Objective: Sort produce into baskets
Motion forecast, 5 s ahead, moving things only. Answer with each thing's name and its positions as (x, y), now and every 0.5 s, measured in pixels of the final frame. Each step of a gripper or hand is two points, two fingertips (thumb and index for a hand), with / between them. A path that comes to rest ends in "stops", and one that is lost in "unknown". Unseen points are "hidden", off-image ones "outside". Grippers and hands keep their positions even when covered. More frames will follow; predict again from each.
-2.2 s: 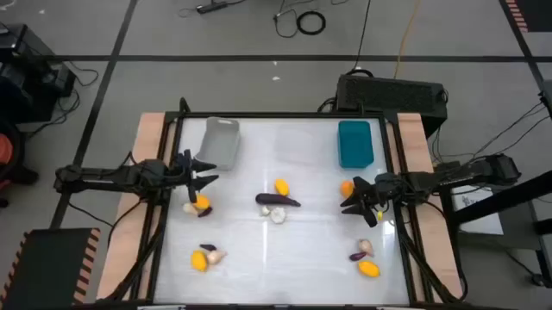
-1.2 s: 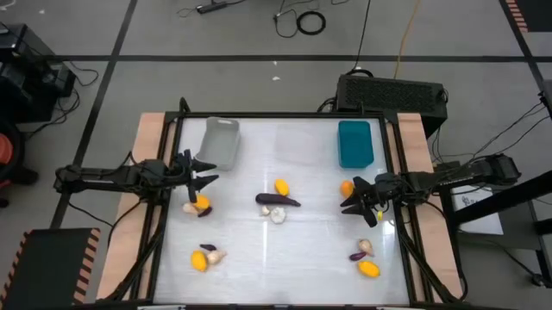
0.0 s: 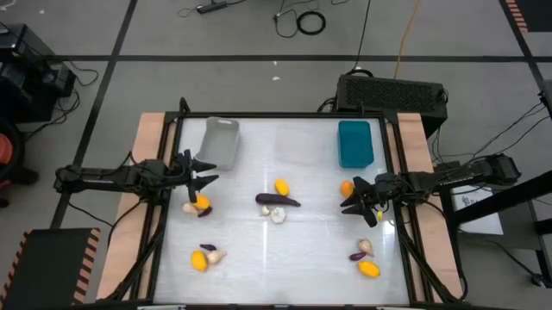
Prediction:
robot's left gripper: (217, 167)/(219, 176) (217, 167)/(219, 176) (217, 162)/(218, 172) (218, 165)/(219, 174) (234, 180)/(233, 190) (257, 204)/(254, 216) (282, 208)/(279, 224) (281, 206)/(278, 223) (278, 211)/(277, 216) (275, 205)/(275, 205) (240, 148)/(240, 148)
robot's right gripper: (341, 213)/(340, 207) (341, 213)/(340, 207) (336, 204)/(335, 198) (345, 187)/(343, 180) (323, 185)/(322, 176) (294, 196)/(293, 182) (293, 206)/(291, 190) stops

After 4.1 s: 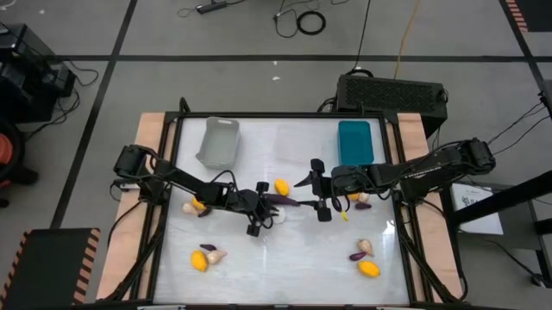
white garlic bulb: (278, 215) hidden hidden hidden hidden (218, 156) stops
robot's left gripper: (278, 212)/(278, 215) (270, 194)/(270, 194) (233, 140)/(233, 140) (220, 131)/(221, 132) (217, 128)/(223, 136) (222, 137)/(226, 146) (232, 138)/(235, 149) (237, 142)/(240, 152) (239, 146)/(242, 157) stops
robot's right gripper: (295, 203)/(294, 188) (295, 203)/(294, 188) (295, 203)/(294, 188) (295, 199)/(294, 184) (295, 198)/(294, 183) (317, 199)/(320, 188) (358, 204)/(367, 197) (359, 198)/(369, 190) (361, 201)/(370, 190) (362, 204)/(369, 194) (368, 201)/(372, 195)

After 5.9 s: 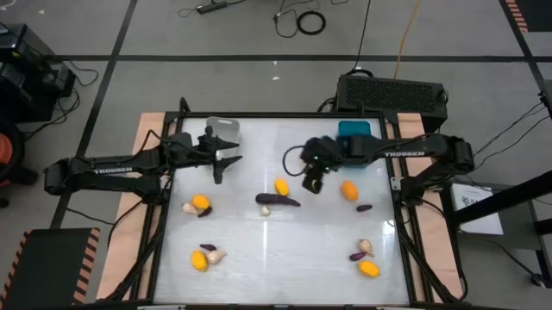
pinkish garlic bulb: hidden (264, 146) (235, 130) (219, 133) (221, 135) (221, 139) (214, 147) stops
robot's left gripper: (239, 146)/(242, 157) (233, 141)/(238, 151) (194, 124)/(205, 129) (190, 124)/(201, 129) (193, 125)/(203, 131) (206, 134)/(215, 140) (239, 171)/(237, 182) (240, 206)/(234, 219) (236, 230)/(232, 243) (246, 234)/(244, 248) (229, 243)/(229, 255)
robot's right gripper: (302, 172)/(305, 165) (249, 142)/(252, 135) (232, 139)/(235, 133) (215, 143)/(218, 136) (217, 139)/(224, 127) (256, 148)/(263, 137) (290, 187)/(296, 172) (302, 232)/(308, 215) (310, 236)/(316, 221) stops

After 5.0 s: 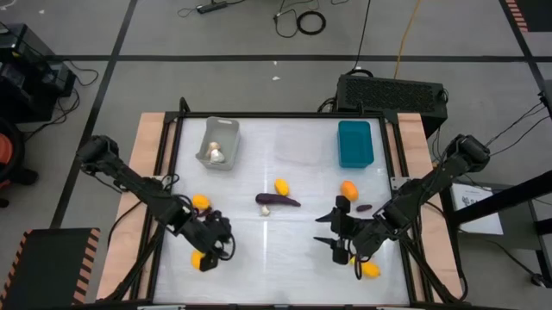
robot's left gripper: (229, 243)/(229, 255) (221, 251)/(219, 264) (219, 251)/(217, 269) (215, 244)/(213, 262) (214, 246)/(213, 259) (216, 247)/(216, 256) (243, 202)/(242, 212) (219, 135)/(224, 142) (212, 132)/(218, 138) (211, 128)/(221, 136) (216, 152)/(223, 162)
robot's right gripper: (314, 237)/(315, 221) (313, 236)/(315, 220) (313, 236)/(315, 220) (313, 236)/(315, 220) (313, 236)/(315, 220) (313, 236)/(315, 220) (312, 233)/(314, 217) (308, 224)/(312, 209) (304, 213)/(309, 199) (303, 206)/(308, 193) (302, 203)/(308, 189)

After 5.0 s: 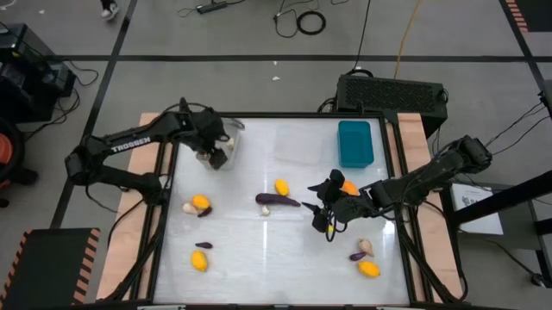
hand on the right: outside outside outside (100, 51)/(107, 53) (89, 94)/(97, 95) outside outside outside outside outside outside
robot's left gripper: (215, 149)/(223, 158) (206, 188)/(212, 200) (217, 196)/(221, 210) (243, 208)/(245, 223) (263, 229)/(267, 244) (276, 248)/(279, 262) (283, 250)/(285, 266) (279, 222)/(282, 237) (265, 207)/(268, 221) (260, 204)/(266, 217) (262, 208)/(267, 217)
robot's right gripper: (302, 203)/(308, 189) (302, 203)/(308, 190) (302, 203)/(308, 190) (305, 207)/(309, 192) (331, 230)/(334, 216) (353, 258)/(354, 242) stops

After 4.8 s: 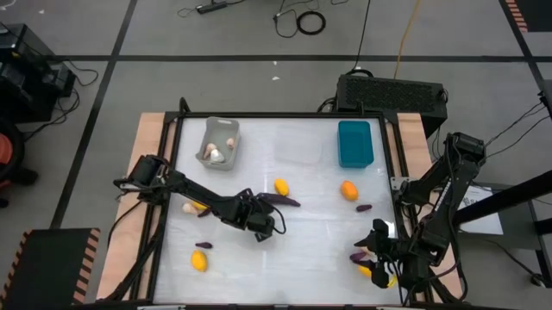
robot's left gripper: (261, 206)/(267, 218) (266, 210)/(268, 214) (268, 214)/(268, 214) (275, 201)/(275, 201) (234, 153)/(234, 153) (227, 146)/(227, 146) (221, 138)/(225, 141) (217, 171)/(221, 176) (237, 198)/(239, 204) (269, 212)/(268, 220) (302, 220)/(299, 234)
robot's right gripper: (353, 262)/(355, 246) (353, 263)/(354, 247) (353, 262)/(353, 246) (352, 263)/(353, 247) (346, 256)/(348, 240) (345, 254)/(347, 239) (345, 260)/(348, 246) (343, 264)/(347, 250) (342, 266)/(346, 252) (346, 261)/(349, 247) (366, 267)/(370, 253)

